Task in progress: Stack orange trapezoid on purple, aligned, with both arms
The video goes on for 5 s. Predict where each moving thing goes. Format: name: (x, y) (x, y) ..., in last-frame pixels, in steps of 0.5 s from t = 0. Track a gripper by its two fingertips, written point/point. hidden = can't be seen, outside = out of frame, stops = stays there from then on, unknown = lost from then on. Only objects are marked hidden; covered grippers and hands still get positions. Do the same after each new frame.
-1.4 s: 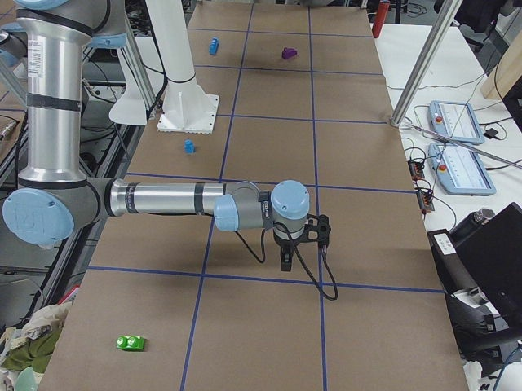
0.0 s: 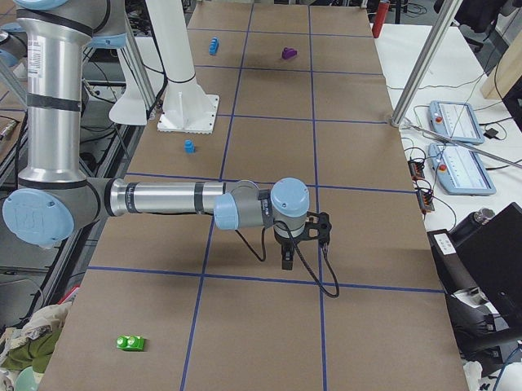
purple trapezoid block: (289, 53) (289, 53) (289, 53) (289, 53) (289, 53) (289, 53) (289, 54) (290, 55) (294, 57) (297, 69) (297, 91)
robot's left gripper: (293, 3)/(296, 8) (287, 21)/(294, 26) (282, 38)/(290, 44) (283, 44)/(291, 51) (283, 49)/(292, 56) (284, 52)/(291, 59) (283, 55)/(289, 60) (285, 56)/(288, 59) (291, 54)/(291, 57) (293, 70)/(290, 74) (291, 92)/(287, 96)

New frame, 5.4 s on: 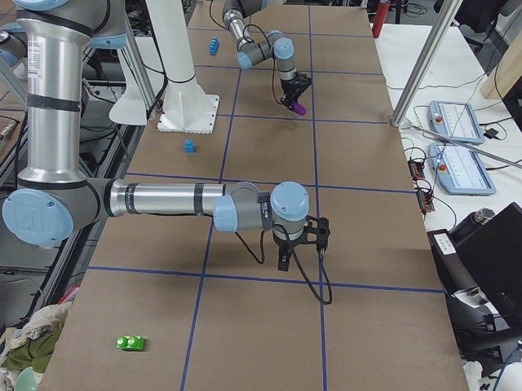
purple trapezoid block: (297, 108) (298, 115) stops
robot's left gripper: (295, 107)/(291, 111) (296, 115)/(292, 119) (298, 115)/(293, 120) (306, 108)/(298, 117) (313, 96)/(303, 105) (314, 68)/(306, 78) (312, 60)/(304, 69) stops
robot's right gripper: (288, 236)/(284, 264) (288, 236)/(284, 264) (288, 236)/(284, 264) (295, 231)/(290, 259) (297, 224)/(293, 251) (294, 212)/(292, 236) (287, 203)/(285, 224) (289, 206)/(287, 226) (289, 211)/(288, 230) (288, 215)/(287, 231) (287, 218)/(286, 226)

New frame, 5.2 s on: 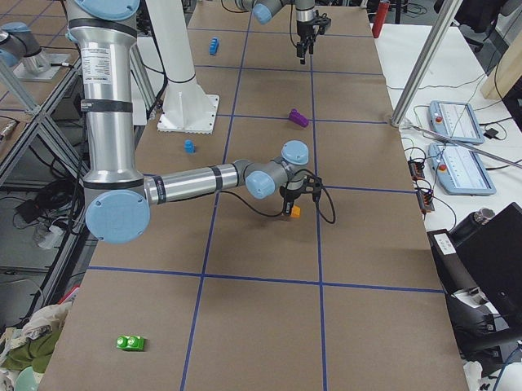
orange trapezoid block: (291, 211) (305, 167) (318, 125) (312, 107) (308, 103) (304, 104) (300, 105) (299, 106) stops
robot's left gripper: (310, 56)/(302, 65) (316, 48)/(309, 57) (322, 27)/(316, 36) (318, 8)/(313, 17) (315, 5)/(310, 14) stops
robot's right gripper: (288, 209)/(287, 216) (307, 162)/(306, 168) (314, 124)/(312, 129) (311, 102)/(308, 107) (306, 99)/(302, 102) (303, 100)/(298, 103) (300, 104)/(295, 107) (299, 106)/(294, 108) stops

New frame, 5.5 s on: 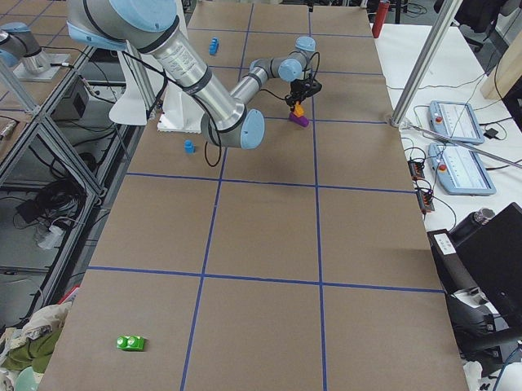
robot's left gripper: (315, 5)/(309, 14) (315, 5)/(309, 14) (315, 6)/(309, 15) (315, 6)/(309, 15) (315, 5)/(310, 15) (314, 4)/(309, 13) outside/(304, 4) outside outside outside outside
robot's right gripper: (296, 109)/(292, 112) (295, 110)/(291, 113) (295, 111)/(290, 114) (295, 111)/(290, 114) (304, 98)/(292, 106) (308, 95)/(297, 106) (315, 140)/(310, 157) (312, 203)/(309, 227) (302, 232)/(299, 258) (295, 232)/(291, 259) (293, 233)/(289, 260)

